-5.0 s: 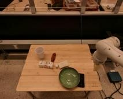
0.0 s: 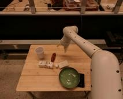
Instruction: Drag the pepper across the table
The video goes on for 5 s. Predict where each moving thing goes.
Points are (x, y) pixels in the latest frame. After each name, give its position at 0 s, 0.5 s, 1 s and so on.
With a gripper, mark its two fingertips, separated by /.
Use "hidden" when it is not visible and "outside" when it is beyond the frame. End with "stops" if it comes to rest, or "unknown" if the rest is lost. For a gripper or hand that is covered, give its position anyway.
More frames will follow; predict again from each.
robot's right gripper: (64, 52)/(57, 47) (62, 53)/(54, 48) (60, 53)/(51, 50) (59, 54)/(51, 50) (56, 52)/(47, 51) (56, 55)/(47, 54) (56, 57)/(46, 56) (57, 58)/(48, 56) (58, 58)/(49, 57) (59, 56)/(51, 55) (58, 55)/(50, 54)

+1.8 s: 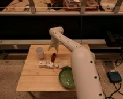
dark red pepper: (53, 57) (53, 57) (53, 57) (53, 58) (53, 58) (53, 58) (54, 57) (53, 60) (52, 65) (52, 69) (49, 72)
small white bottle: (48, 65) (48, 65) (48, 65) (48, 65) (48, 65) (48, 65) (48, 65) (47, 66) (46, 67) (45, 68) (43, 69)
robot's right gripper: (57, 53)/(48, 50) (56, 53)/(46, 52) (56, 56)/(47, 55) (56, 57)/(47, 56) (57, 58)/(49, 57) (59, 56)/(50, 55) (59, 55)/(51, 54) (56, 56)/(51, 56) (53, 60)/(50, 60) (50, 66)/(47, 66) (48, 68)/(45, 68)

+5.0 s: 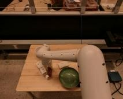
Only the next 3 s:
dark red pepper: (49, 72) (46, 73) (43, 75) (44, 74) (41, 74) (39, 77) (41, 77)
small white bottle: (43, 69) (39, 72) (37, 73) (36, 74) (36, 74) (34, 75) (34, 76)
robot's right gripper: (48, 68)/(45, 68) (43, 70)/(40, 70) (42, 72)/(39, 72) (45, 69)/(41, 69) (41, 70)/(38, 70) (37, 72)/(34, 72) (40, 73)/(37, 73)

